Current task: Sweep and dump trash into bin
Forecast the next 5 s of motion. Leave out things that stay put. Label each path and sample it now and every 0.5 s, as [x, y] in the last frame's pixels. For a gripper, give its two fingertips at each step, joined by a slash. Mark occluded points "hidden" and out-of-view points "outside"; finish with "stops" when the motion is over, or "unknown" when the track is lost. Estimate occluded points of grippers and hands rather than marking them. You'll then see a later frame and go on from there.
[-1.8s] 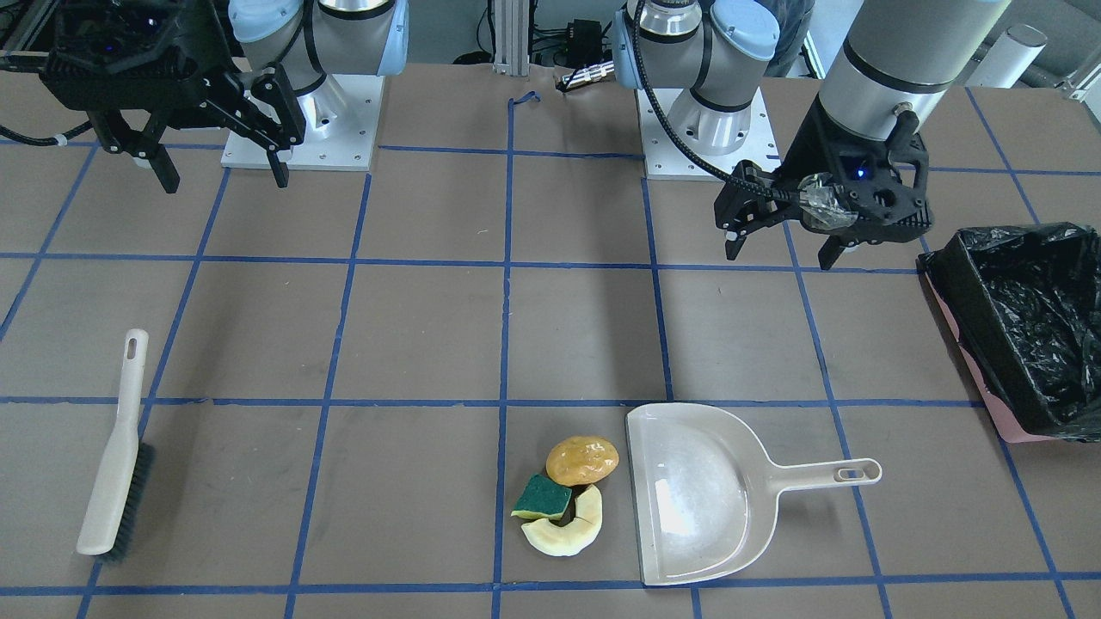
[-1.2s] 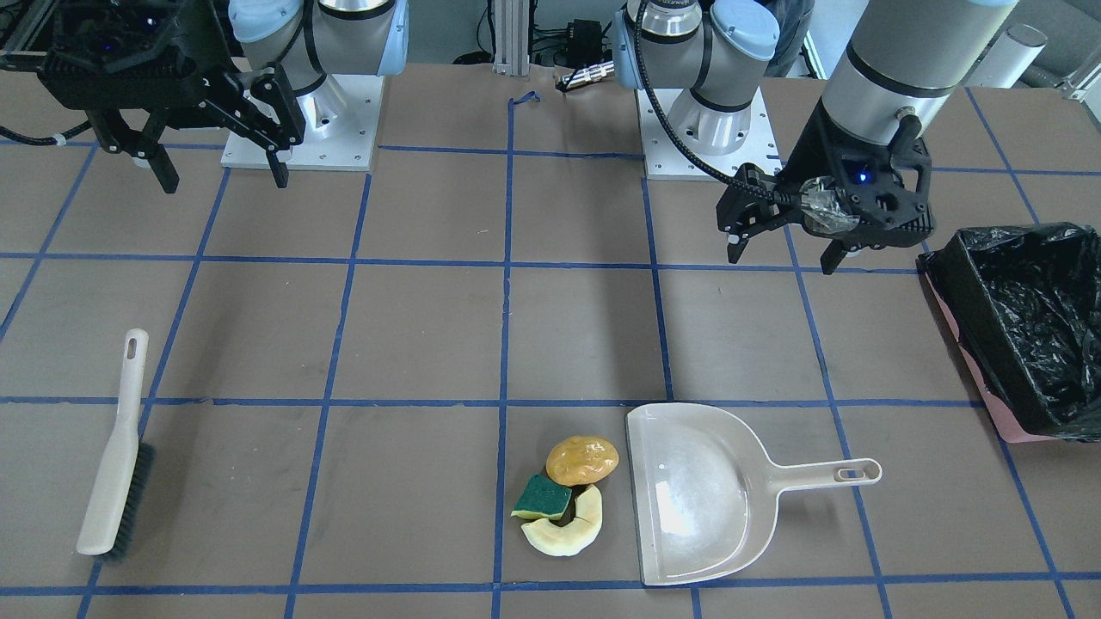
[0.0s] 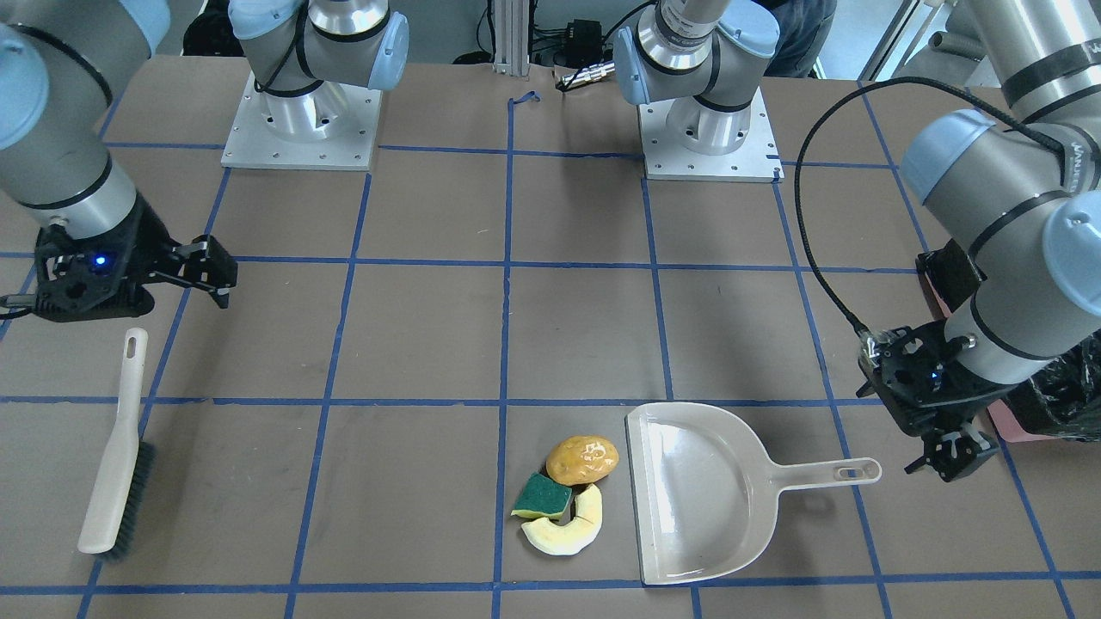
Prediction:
white hand brush: [119, 457] [119, 457] [119, 457] [119, 457] [119, 457] [119, 457] [120, 457] [155, 455] [227, 449] [371, 439] [453, 453]
robot's left gripper: [904, 476]/[864, 406] [886, 502]/[868, 431] [874, 500]/[853, 430] [860, 504]/[839, 435] [845, 506]/[827, 441] [838, 498]/[825, 449] [832, 486]/[826, 462] stops
robot's right gripper: [202, 318]/[121, 326] [155, 374]/[78, 386] [147, 380]/[77, 386] [156, 364]/[89, 368] [161, 358]/[102, 361] [157, 356]/[111, 359] [145, 357]/[125, 358] [163, 346]/[142, 347] [286, 329]/[265, 329] [429, 325]/[410, 323] [513, 343]/[495, 340]

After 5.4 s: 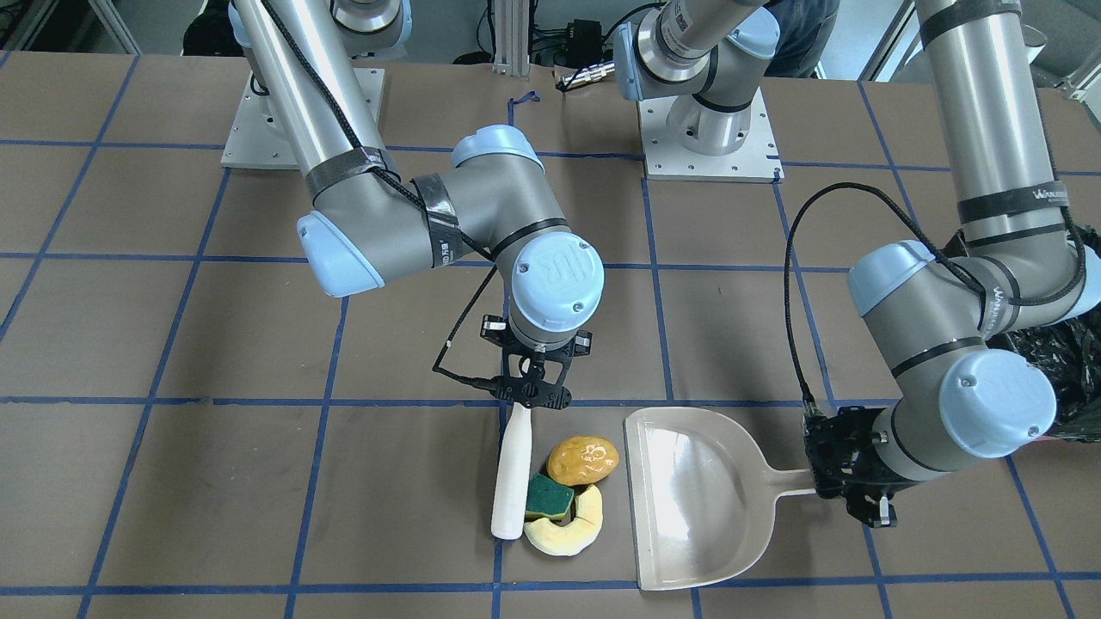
white hand brush: [513, 463] [552, 456] [591, 450] [624, 440] [641, 425] [657, 410] [673, 395] [594, 386] [418, 416] [225, 453] [139, 469]
white dustpan: [710, 495] [710, 495] [710, 495] [710, 495] [710, 495] [709, 494] [709, 493] [706, 495] [768, 470] [842, 440] [936, 385]
orange-brown toy potato: [581, 459] [606, 450] [630, 442] [663, 444] [678, 448] [693, 453] [708, 457] [703, 459] [765, 435] [840, 407] [940, 354]
green and yellow sponge: [547, 499] [586, 502] [625, 507] [658, 522] [671, 525] [684, 527] [696, 529] [694, 531] [766, 506] [852, 477] [954, 420]
pale yellow curved food piece: [568, 528] [596, 537] [624, 546] [638, 552] [645, 547] [653, 542] [660, 537] [659, 538] [730, 512] [815, 481] [919, 422]
robot's left gripper: [831, 493]/[826, 468] [831, 492]/[825, 468] [830, 491]/[824, 467] [829, 491]/[823, 467] [829, 491]/[823, 467] [829, 491]/[823, 467] [829, 491]/[823, 467] [829, 493]/[823, 468] [848, 492]/[841, 467] [942, 462]/[934, 438] [1065, 415]/[1055, 392]
robot's right gripper: [539, 349]/[521, 346] [578, 352]/[561, 349] [623, 337]/[606, 334] [658, 336]/[641, 332] [689, 332]/[671, 329] [707, 320]/[689, 317] [706, 293]/[688, 289] [647, 270]/[628, 266] [443, 296]/[422, 293] [252, 333]/[230, 331] [161, 370]/[139, 370]

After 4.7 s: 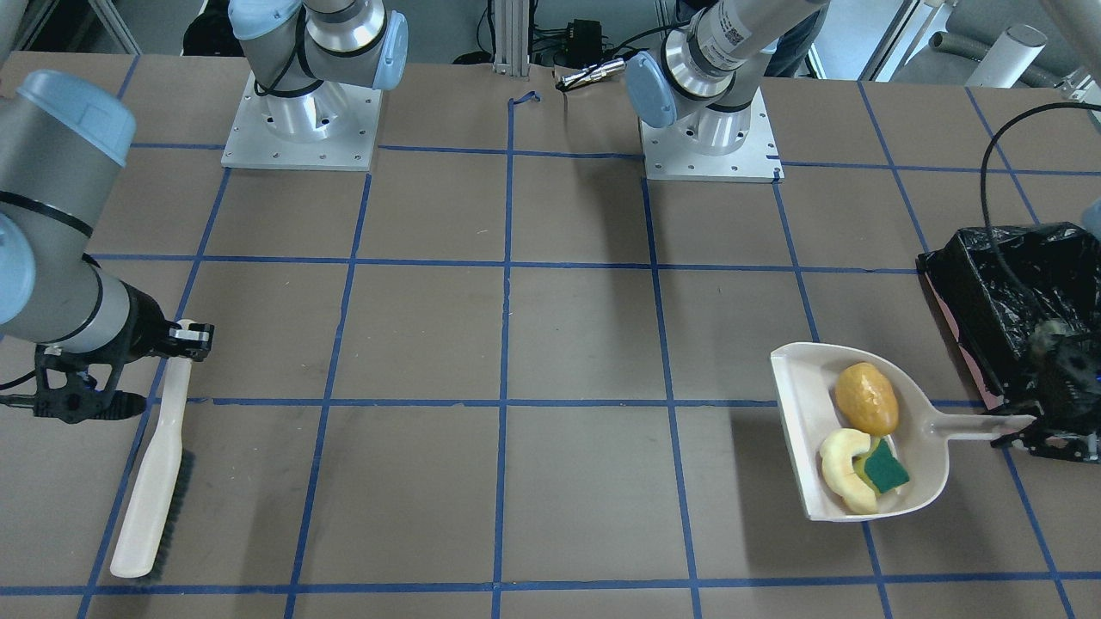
white hand brush: [157, 466] [130, 471] [106, 474] [117, 449] [123, 435] stops
white dustpan: [869, 430] [973, 360] [1071, 295] [1085, 279] [1092, 273] [1089, 280] [1085, 280] [1079, 277] [1087, 293] [1085, 290] [1080, 281]
orange-brown toy potato: [867, 397] [980, 330] [1084, 268] hidden hidden hidden hidden [996, 291] [989, 288] stops
green and yellow sponge: [883, 466] [994, 395] [1098, 328] hidden hidden hidden hidden [1098, 299] hidden hidden hidden
pale yellow curved food piece: [845, 469] [961, 396] [1068, 328] hidden hidden hidden hidden [1072, 292] [1077, 294] [1061, 295] [1037, 296]
robot's left gripper: [979, 449]/[971, 425] outside outside outside outside outside outside outside outside outside outside
robot's right gripper: [207, 350]/[185, 349] [142, 377]/[120, 377] [142, 360]/[122, 360] [153, 336]/[134, 336] [156, 337]/[137, 337] [158, 339]/[139, 339] [163, 340]/[135, 340] [164, 345]/[122, 344] [128, 321]/[49, 318] [60, 229]/outside [191, 217]/[89, 211]

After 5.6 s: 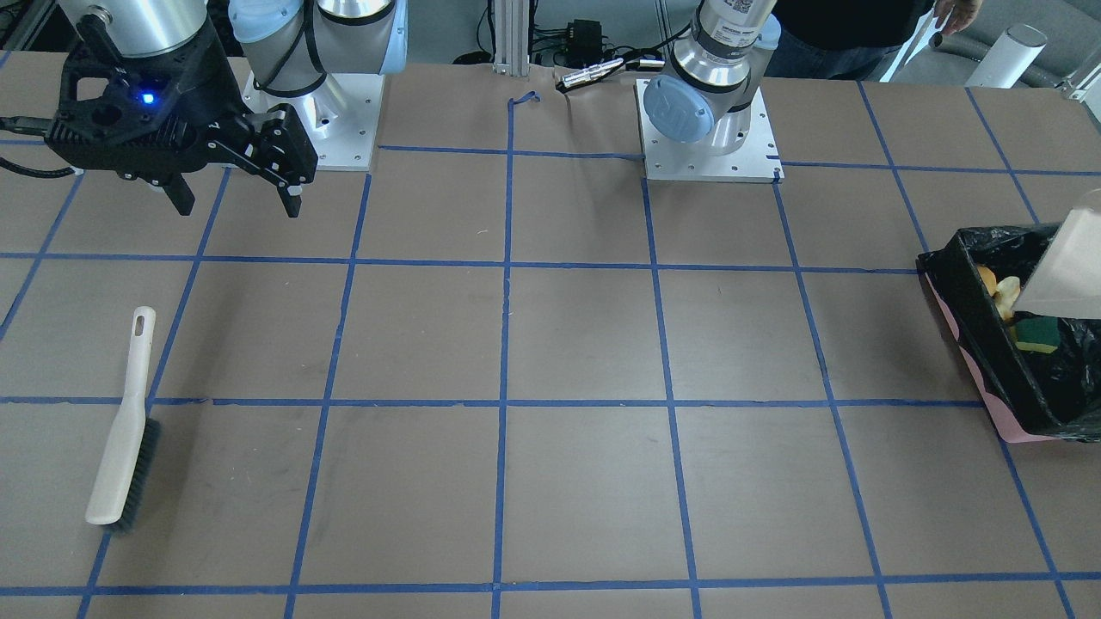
white dustpan: [1073, 268] [976, 296] [881, 326] [809, 389] [762, 446] [717, 500] [711, 498] [705, 496] stops
robot's left gripper: outside outside [1056, 355]/[1051, 333] [931, 438]/[925, 413] [883, 489]/[877, 463] [844, 506]/[839, 481] [823, 504]/[819, 479] [821, 504]/[817, 477] [834, 521]/[820, 448] [820, 468]/[790, 392] [804, 366]/[746, 300]
robot's right gripper: [292, 211]/[193, 208] [292, 207]/[192, 208] [292, 204]/[191, 208] [293, 205]/[193, 208] [294, 207]/[194, 211] [292, 204]/[191, 208] [293, 199]/[192, 202] [292, 199]/[191, 203] [291, 200]/[190, 203] [291, 196]/[190, 199] [289, 188]/[188, 191]

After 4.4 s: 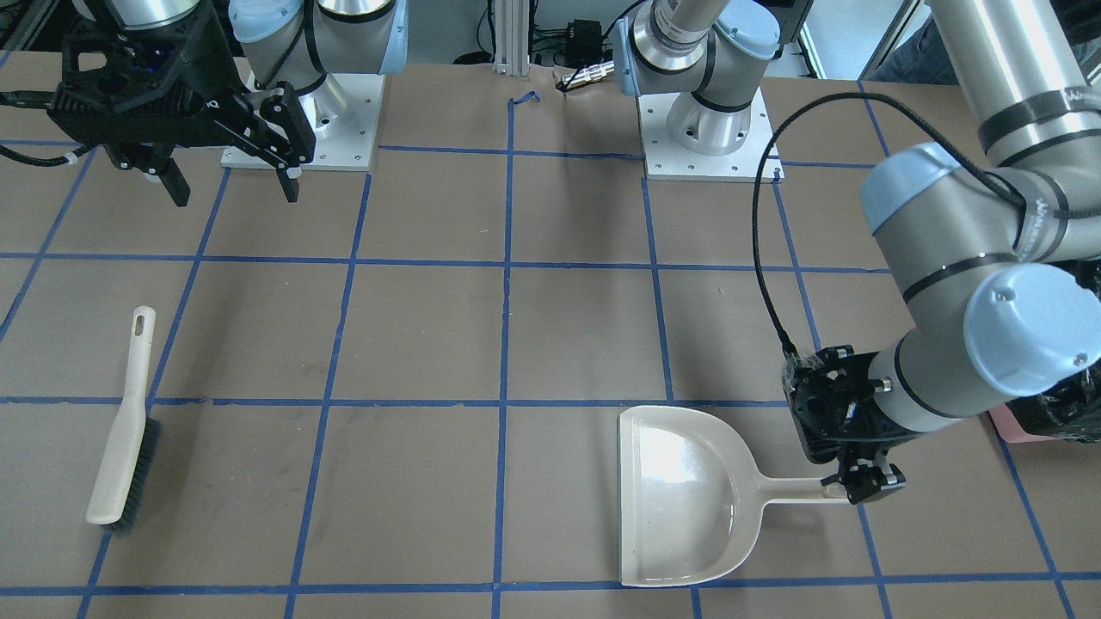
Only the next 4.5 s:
robot's left gripper: [825, 481]/[800, 406] [805, 393]/[753, 323] [809, 287]/[731, 241] [823, 253]/[737, 229] [823, 231]/[737, 216] [816, 221]/[732, 211] stops

